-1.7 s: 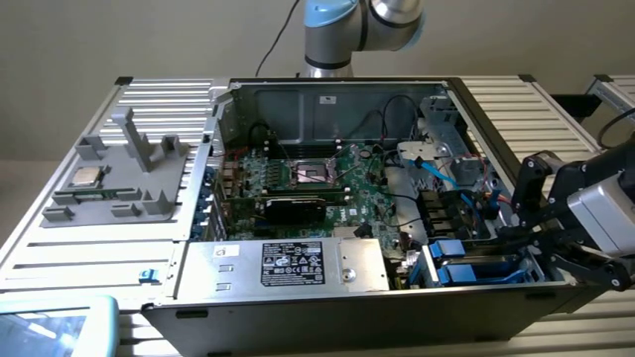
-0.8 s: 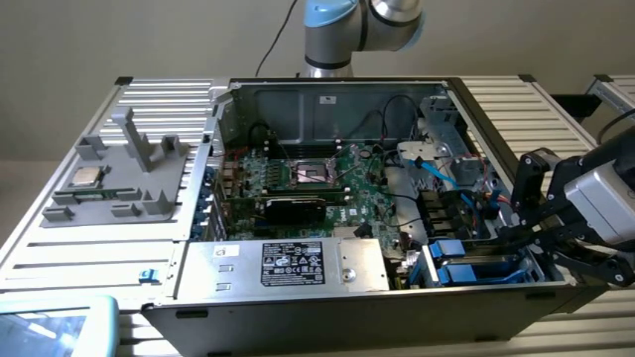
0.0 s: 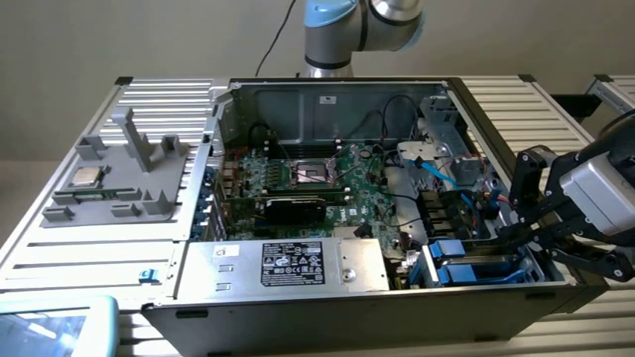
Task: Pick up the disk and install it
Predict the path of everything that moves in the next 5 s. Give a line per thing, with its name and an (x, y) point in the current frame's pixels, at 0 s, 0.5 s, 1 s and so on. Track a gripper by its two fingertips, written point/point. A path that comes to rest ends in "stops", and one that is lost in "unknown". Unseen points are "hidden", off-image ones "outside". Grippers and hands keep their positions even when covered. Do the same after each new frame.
gripper: (509, 234)/(513, 240) (510, 238)/(514, 243) (511, 242)/(515, 248) (509, 240)/(514, 245) (509, 235)/(513, 240) (510, 232)/(515, 237) (511, 229)/(515, 234) (511, 228)/(516, 232) (512, 226)/(517, 230) (510, 222)/(515, 227) (508, 219)/(513, 224)

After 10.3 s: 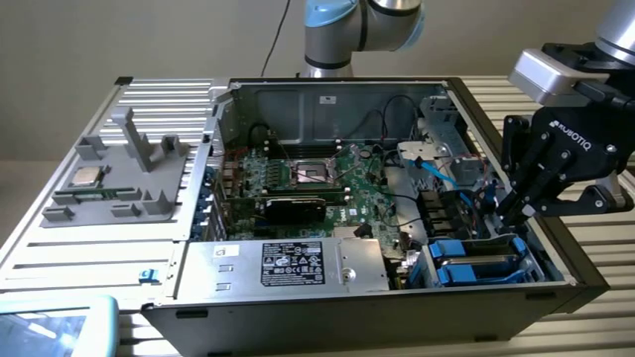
gripper: (508, 214)/(512, 218) (506, 214)/(509, 218) (501, 214)/(505, 219) (499, 215)/(503, 219) (497, 216)/(500, 220) (494, 215)/(497, 220) (494, 215)/(497, 220) (492, 215)/(495, 220) (492, 217)/(495, 222) (494, 222)/(497, 227) (495, 225)/(498, 230)

